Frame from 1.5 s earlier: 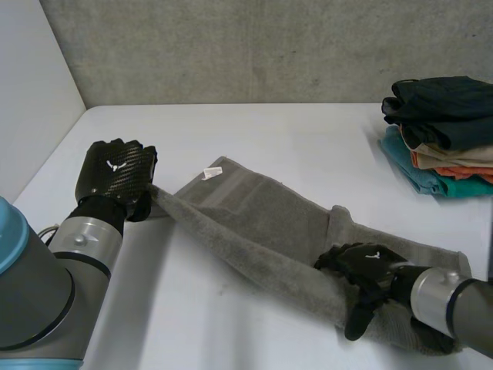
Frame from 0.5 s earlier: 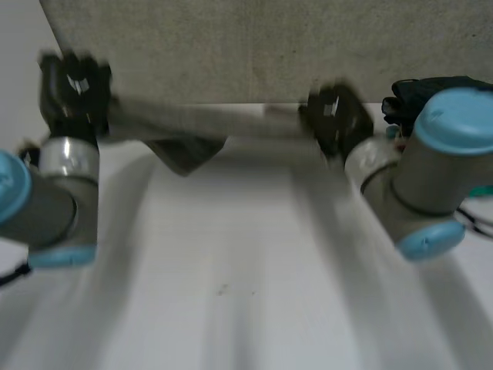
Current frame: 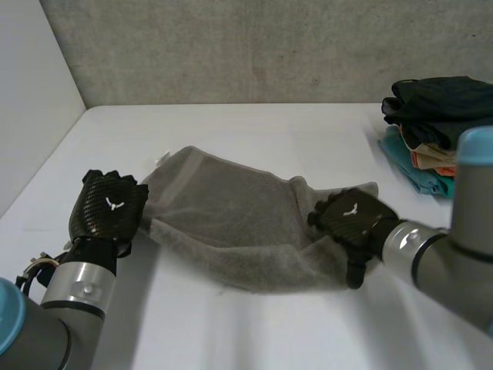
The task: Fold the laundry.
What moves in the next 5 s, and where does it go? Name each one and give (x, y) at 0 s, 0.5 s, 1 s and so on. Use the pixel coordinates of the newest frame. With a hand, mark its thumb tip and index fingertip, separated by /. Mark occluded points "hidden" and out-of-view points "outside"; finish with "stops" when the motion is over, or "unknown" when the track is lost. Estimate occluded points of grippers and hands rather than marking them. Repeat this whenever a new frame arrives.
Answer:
gray towel: (253, 224) (255, 224) (258, 225) (244, 194) (220, 143) (246, 227) (246, 35) (248, 89) (249, 143) (250, 197) (250, 197)
left robot hand: (132, 231)/(143, 209) (132, 232)/(142, 210) (131, 234)/(141, 211) (92, 179)/(101, 151) (27, 89)/(34, 50) (143, 171)/(146, 153) outside outside outside (129, 265)/(136, 217) (131, 245)/(136, 220)
right robot hand: (354, 284)/(311, 221) (350, 268)/(316, 220) (346, 252)/(321, 219) (388, 197)/(369, 166) (453, 99)/(442, 69) (387, 166)/(366, 142) outside outside outside (405, 230)/(396, 214) (405, 232)/(397, 215)

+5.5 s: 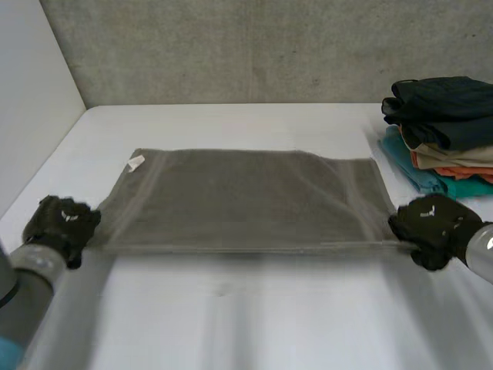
gray towel: (246, 203) (259, 227) (263, 226) (260, 224) (260, 223) (262, 227) (265, 236) (268, 243) (268, 242) (265, 240) (270, 241)
left robot hand: (78, 258)/(96, 225) (112, 211)/(123, 190) (149, 171)/(156, 151) (146, 211)/(152, 160) (138, 243)/(144, 175) (137, 244)/(145, 176) (136, 241)/(143, 171) (150, 241)/(161, 167) (215, 251)/(237, 170) (206, 246)/(219, 187) (177, 239)/(183, 177)
right robot hand: (414, 255)/(396, 233) (416, 239)/(393, 219) (409, 199)/(387, 166) (408, 245)/(383, 193) (411, 265)/(394, 231) (355, 245)/(342, 235) (260, 232)/(241, 238) (212, 232)/(186, 234) (326, 275)/(294, 217) (330, 282)/(310, 247) (345, 272)/(328, 243)

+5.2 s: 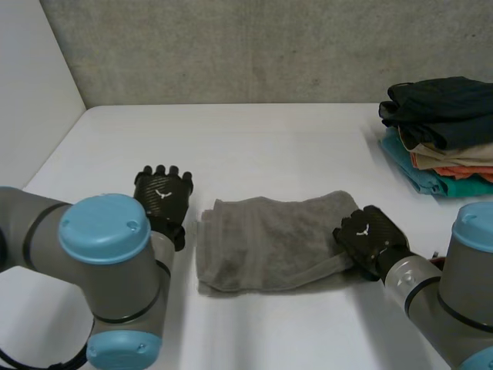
gray towel: (276, 243) (254, 248) (254, 248) (255, 250) (253, 249) (254, 248) (258, 245) (261, 242) (264, 239) (265, 239) (270, 235)
left robot hand: (180, 245)/(187, 176) (165, 232)/(169, 159) (226, 224)/(235, 146) (216, 288)/(216, 221) (190, 262)/(198, 186) (182, 274)/(189, 199) (181, 274)/(187, 199) (178, 276)/(185, 202) stops
right robot hand: (356, 266)/(339, 241) (210, 228)/(188, 245) (293, 257)/(262, 189) (296, 277)/(270, 218) (289, 292)/(258, 224) (280, 294)/(254, 242) (285, 277)/(263, 242) (294, 279)/(268, 239) (304, 282)/(273, 235) (304, 279)/(273, 234) (301, 261)/(276, 229)

